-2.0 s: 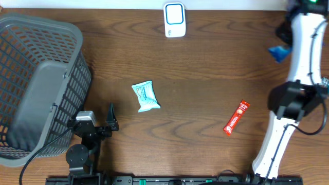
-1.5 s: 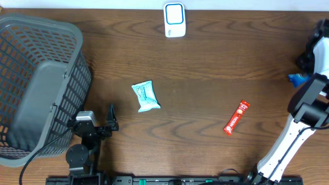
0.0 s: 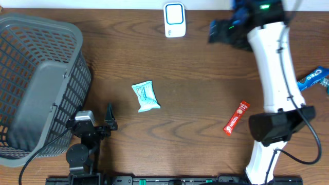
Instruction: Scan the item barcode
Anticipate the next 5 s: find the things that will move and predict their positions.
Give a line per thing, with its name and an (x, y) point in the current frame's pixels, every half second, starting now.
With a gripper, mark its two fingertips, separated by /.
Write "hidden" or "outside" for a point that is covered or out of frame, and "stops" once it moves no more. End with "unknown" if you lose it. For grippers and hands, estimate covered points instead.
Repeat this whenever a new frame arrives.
mint green packet: (146, 96) (146, 96) (146, 96) (146, 96) (147, 95) (149, 96) (151, 98) (153, 104) (151, 114) (149, 116) (148, 117)
robot's right gripper: (209, 41)/(237, 47) (162, 89)/(187, 85) (130, 102)/(153, 90) (141, 100)/(153, 93) (149, 96)/(149, 96) (146, 96)/(156, 92) (143, 105)/(150, 100) (153, 104)/(153, 104) (146, 103)/(146, 103) (140, 112)/(160, 103) (143, 119)/(162, 110)

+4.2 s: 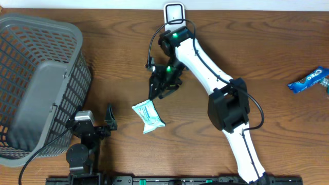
mint green packet: (149, 116) (149, 116) (148, 117) (148, 118) (150, 117) (144, 112) (132, 104) (143, 93) (151, 89) (164, 65) (171, 29)
robot's right gripper: (150, 99)/(159, 98) (138, 114)/(157, 104) (142, 121)/(157, 114) (149, 119)/(149, 119) (162, 124)/(162, 124) (138, 111)/(139, 112) (132, 104)/(133, 105) (141, 93)/(141, 94) (151, 89)/(151, 89) (169, 67)/(169, 68) (175, 17)/(175, 17)

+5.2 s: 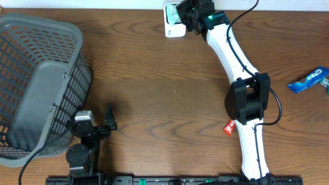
mint green packet: (174, 14) (175, 7) (179, 18) (227, 29) (279, 56) (292, 73) stops
robot's right gripper: (182, 8)/(182, 8) (180, 10)/(180, 10) (180, 15)/(180, 15) (243, 28)/(243, 29) (293, 48)/(294, 49) (309, 68)/(313, 74) (312, 29)/outside (260, 15)/(293, 24) (203, 52)/(236, 54) (196, 85)/(226, 88) (197, 105)/(220, 118)

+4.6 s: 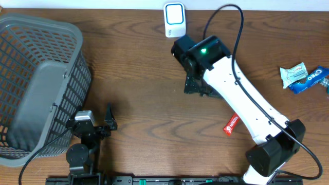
red Nescafe stick sachet: (236, 118) (236, 118) (236, 118) (236, 118) (236, 118) (236, 117) (230, 107) (221, 108) stops
robot's right gripper: (197, 91)/(226, 96) (197, 105)/(219, 119) (216, 105)/(243, 119) (232, 102)/(257, 118) (230, 102)/(246, 111) (223, 112)/(237, 119) (227, 109)/(227, 109) (219, 108)/(219, 108) (209, 100)/(228, 113) (213, 106)/(231, 117) (213, 108)/(230, 120)

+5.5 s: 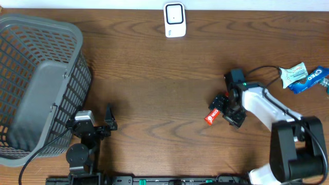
red Nescafe stick sachet: (219, 109) (221, 110) (211, 103) (199, 97) (186, 92) (178, 82) (179, 73) (174, 71) (178, 53) (181, 20) (172, 9)
robot's right gripper: (212, 110)/(230, 123) (219, 106)/(228, 112) (218, 102)/(218, 102) (189, 97)/(189, 97) (178, 89)/(178, 89) (176, 80)/(176, 80) (177, 75)/(177, 75) (172, 68)/(172, 68) (179, 43)/(179, 43) (185, 12)/(185, 12) (176, 5)/(176, 5)

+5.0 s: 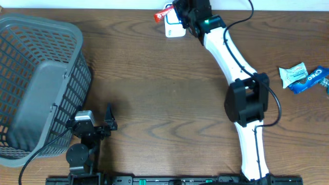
mint green packet: (294, 75) (294, 75) (294, 75) (294, 75) (294, 75) (294, 75) (294, 75) (294, 75) (294, 75) (295, 75) (300, 75)
red Nescafe stick sachet: (172, 9) (164, 18) (176, 32) (188, 47) (193, 52) (193, 52) (198, 55) (206, 60) (226, 66) (279, 74) (282, 75)
robot's right gripper: (176, 5)/(176, 5) (168, 15)/(168, 15) (170, 23)/(170, 23) (191, 40)/(191, 40) (205, 34)/(220, 51) (188, 47)/(208, 46) (191, 58)/(203, 47) (196, 58)/(196, 58) (231, 67)/(231, 67) (282, 77)/(282, 77) (284, 49)/(313, 56)

